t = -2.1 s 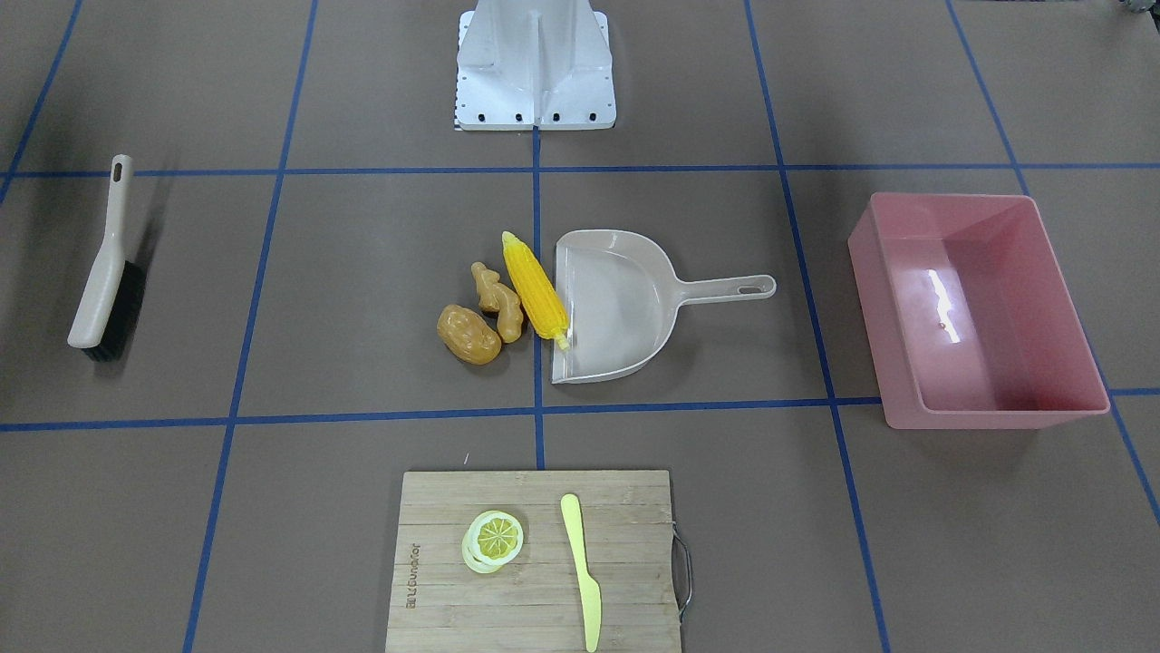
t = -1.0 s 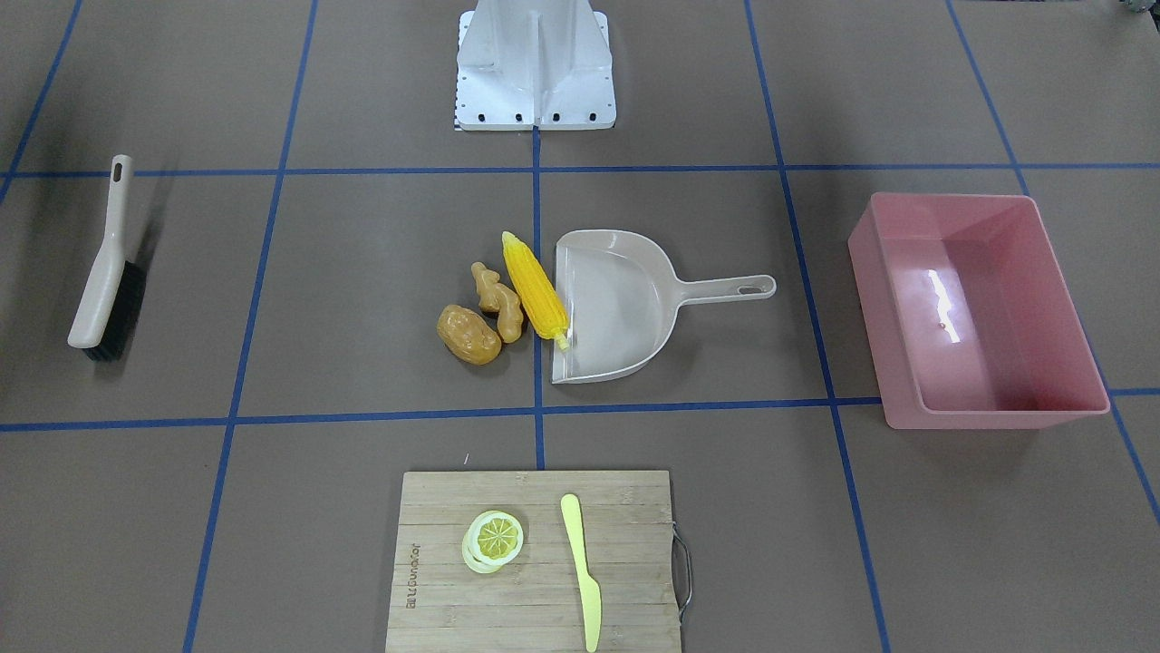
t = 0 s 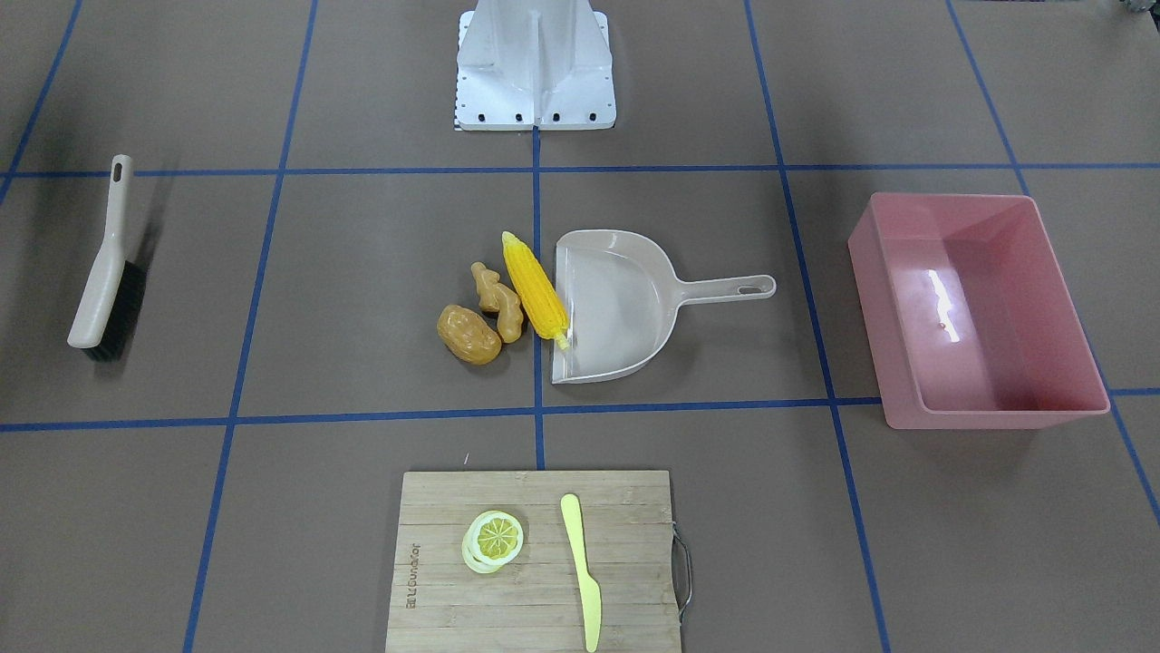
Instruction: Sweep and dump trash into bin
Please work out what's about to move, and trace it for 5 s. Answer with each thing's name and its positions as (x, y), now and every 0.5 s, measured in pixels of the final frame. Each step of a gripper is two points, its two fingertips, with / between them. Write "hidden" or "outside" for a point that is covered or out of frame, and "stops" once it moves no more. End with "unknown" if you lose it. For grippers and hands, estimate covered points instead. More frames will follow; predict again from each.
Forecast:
robot's left gripper: outside outside outside outside/(1115, 195) (997, 243)/(936, 194) (850, 236)/(808, 175) (802, 255)/(775, 193) (762, 282)/(746, 225) (745, 279)/(726, 222) (741, 280)/(717, 219) (732, 280)/(711, 220)
robot's right gripper: outside outside outside outside outside (85, 222)/(15, 220) (158, 208)/(95, 202) (150, 199)/(88, 190) (140, 200)/(82, 192) (156, 203)/(118, 199) (168, 190)/(151, 189)

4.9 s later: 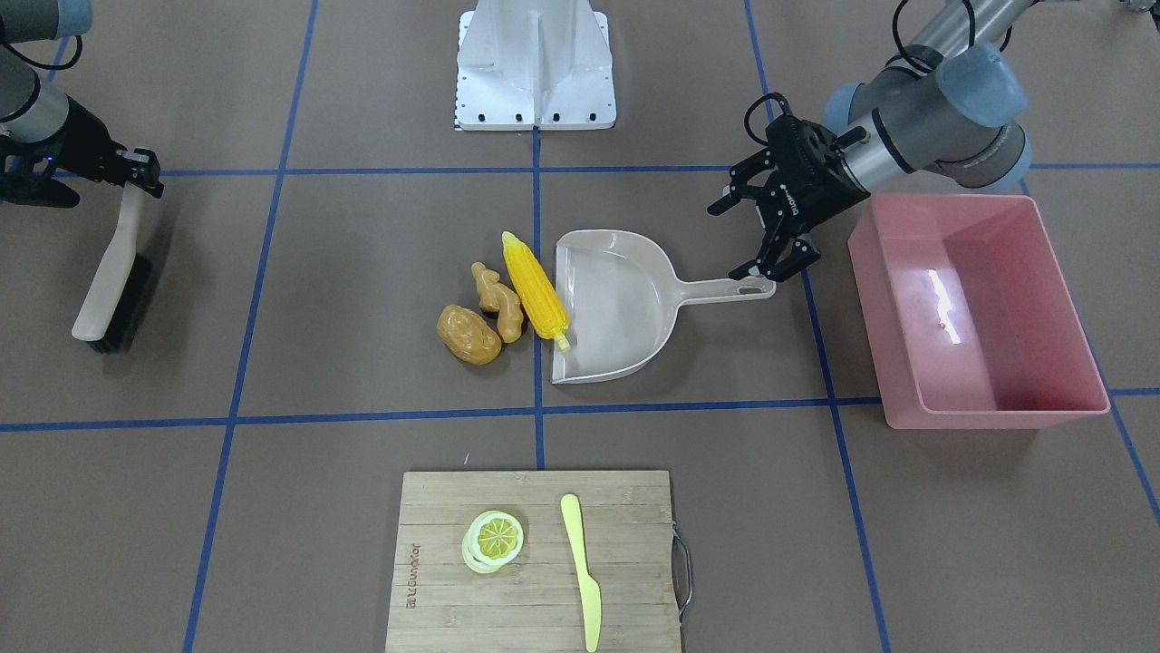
white brush with black bristles: (114, 272) (235, 255) (355, 237) (401, 262) (429, 284) (459, 290) (493, 289) (525, 288) (552, 287) (578, 285) (547, 286)
yellow corn cob: (535, 288) (535, 288) (535, 288) (535, 288) (537, 288) (543, 286) (565, 272) (584, 259) stops
tan ginger root: (498, 299) (498, 299) (498, 299) (498, 299) (501, 299) (507, 297) (540, 292) (572, 287) (595, 292) (618, 296) (625, 298)
brown potato: (468, 334) (468, 334) (468, 334) (470, 334) (479, 334) (498, 335) (532, 330) (565, 325) (590, 331) (615, 336) (624, 337)
robot's left gripper: (731, 278)/(710, 218) (735, 303)/(716, 249) (715, 311)/(699, 259) (708, 321)/(692, 268) stops
robot's right gripper: (163, 194)/(147, 193) (248, 158)/(230, 159) (372, 148)/(354, 151) (405, 180)/(387, 181) (434, 203)/(416, 205) (466, 208)/(448, 210) (492, 207)/(475, 209) (519, 205)/(502, 208) (545, 203)/(528, 206) (567, 199)/(550, 202) (587, 192)/(570, 195)

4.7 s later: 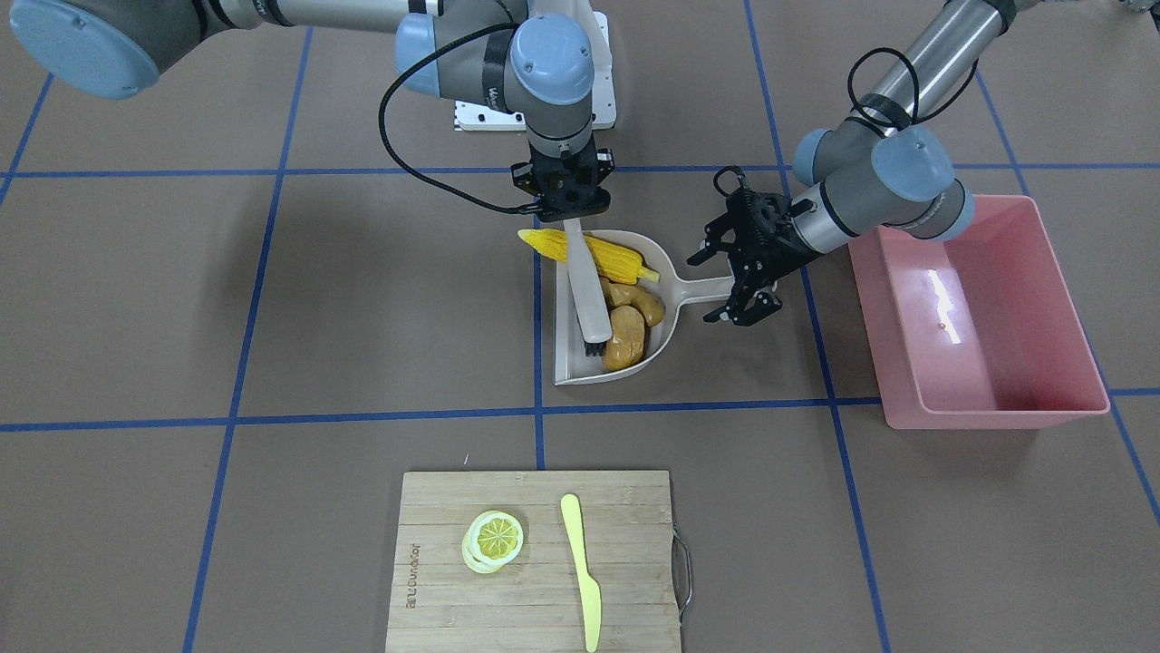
white brush with black bristles: (587, 285) (527, 287) (466, 288) (405, 290) (289, 288) (170, 287) (52, 285) (33, 281) stops
white dustpan: (627, 305) (627, 305) (627, 305) (627, 305) (627, 307) (627, 308) (627, 310) (677, 298) (749, 281) (869, 255) (973, 242)
yellow corn cob: (587, 256) (587, 256) (587, 256) (587, 256) (584, 260) (580, 265) (577, 270) (613, 256) (673, 238) (782, 216) (880, 209)
tan ginger root: (625, 298) (625, 298) (625, 298) (625, 298) (625, 299) (624, 301) (624, 303) (668, 288) (733, 269) (843, 243) (941, 230)
brown potato: (623, 337) (624, 337) (625, 337) (625, 337) (628, 340) (630, 342) (632, 345) (681, 329) (751, 309) (863, 282) (964, 267)
robot's left gripper: (705, 320)/(689, 268) (704, 319)/(689, 269) (703, 319)/(688, 269) (701, 317)/(687, 271) (694, 308)/(687, 284) (693, 305)/(687, 286) (693, 304)/(686, 284) (711, 294)/(702, 274) (818, 258)/(804, 238) (935, 229)/(918, 211) (1059, 194)/(1040, 177)
robot's right gripper: (576, 198)/(559, 201) (589, 190)/(571, 193) (572, 169)/(552, 172) (428, 184)/(408, 185) (274, 193)/(253, 193) (148, 192)/(128, 191) (101, 199)/(83, 199) (72, 197)/(55, 197) (65, 194)/(48, 194) (64, 195)/(46, 195) (58, 194)/(5, 192)

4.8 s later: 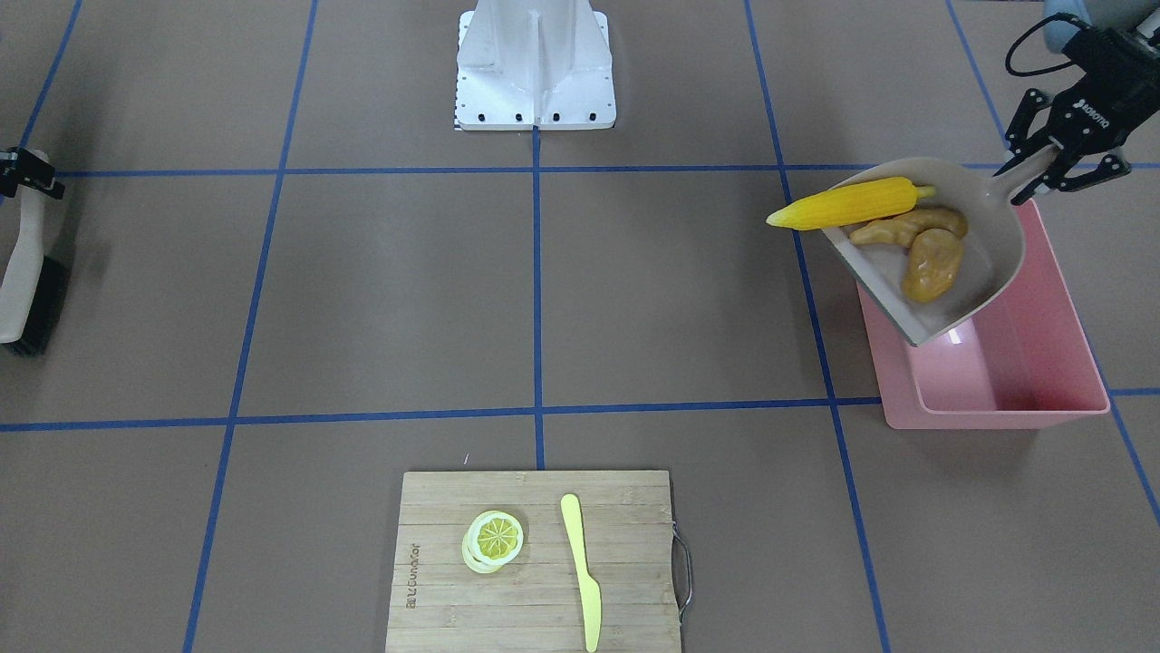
white dustpan: (942, 239) (1022, 245) (1101, 251) (1133, 260) (1124, 271) (1103, 264) (1050, 249) (918, 244) (787, 239) (703, 245) (668, 264)
yellow corn cob: (848, 203) (931, 217) (1014, 231) (1018, 248) (951, 266) (925, 274) stops
tan ginger root: (910, 227) (991, 236) (1071, 244) (1077, 261) (1016, 286) (992, 297) stops
brown potato: (932, 265) (1014, 270) (1097, 275) (1077, 297) (964, 334) (923, 344) stops
robot's left gripper: (1008, 203)/(990, 185) (1138, 193)/(1117, 177) outside outside outside outside outside/(1157, 174) (1072, 203)/(1054, 185) (874, 231)/(867, 211) (757, 239)/(756, 219) (704, 264)/(703, 243)
robot's right gripper: (65, 195)/(26, 194) (35, 188)/outside outside outside outside outside stops

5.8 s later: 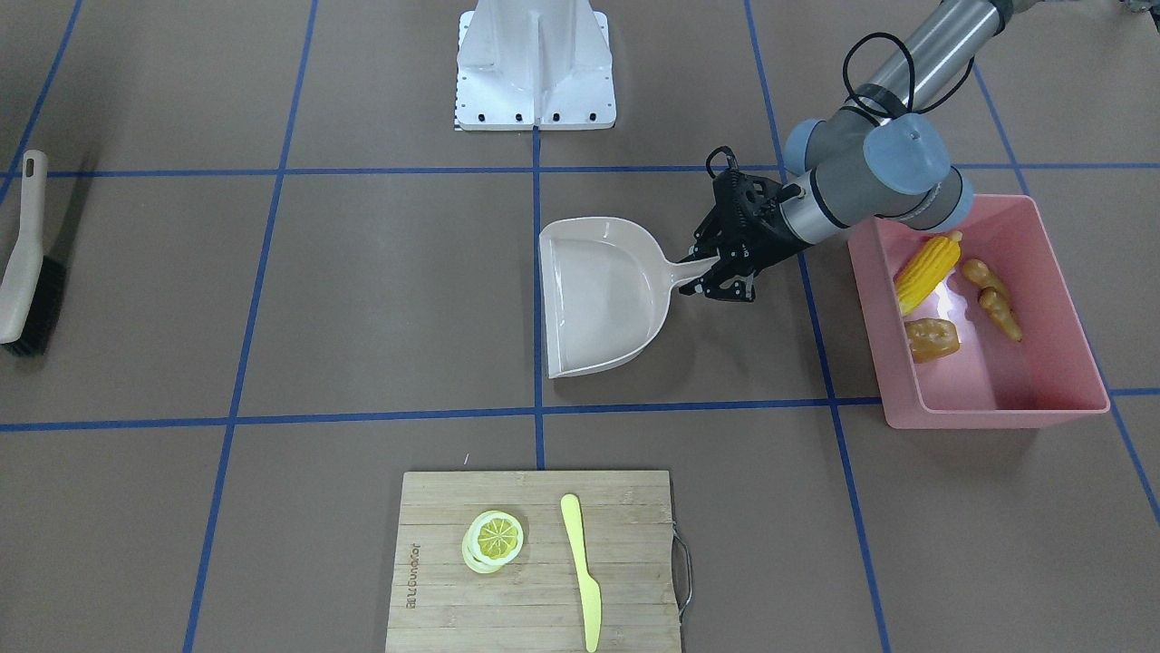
robot's left gripper: (681, 293)/(677, 273) (685, 299)/(683, 279) (685, 302)/(683, 282) (681, 304)/(679, 284) (679, 306)/(676, 286) (680, 307)/(677, 287) (686, 316)/(681, 280) (691, 320)/(683, 264) (734, 311)/(715, 251) (864, 356)/(816, 301) (1088, 365)/(1003, 322)

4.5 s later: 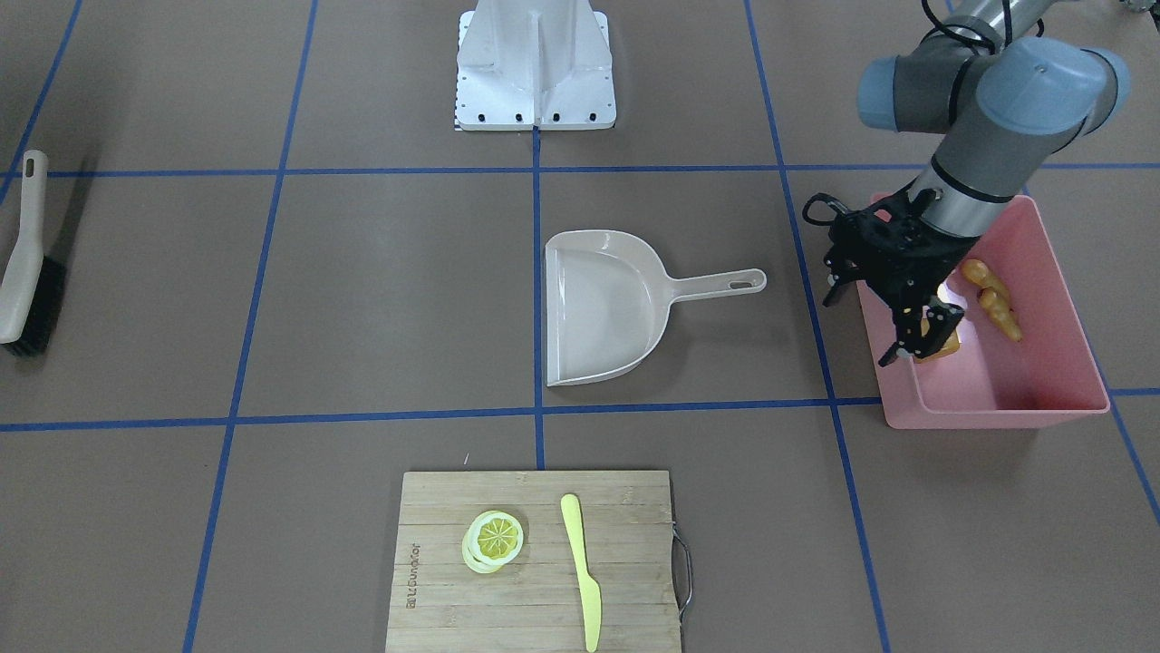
robot's left gripper: (876, 359)/(826, 305) (1104, 363)/(1017, 322) outside/(1155, 268) outside outside stops

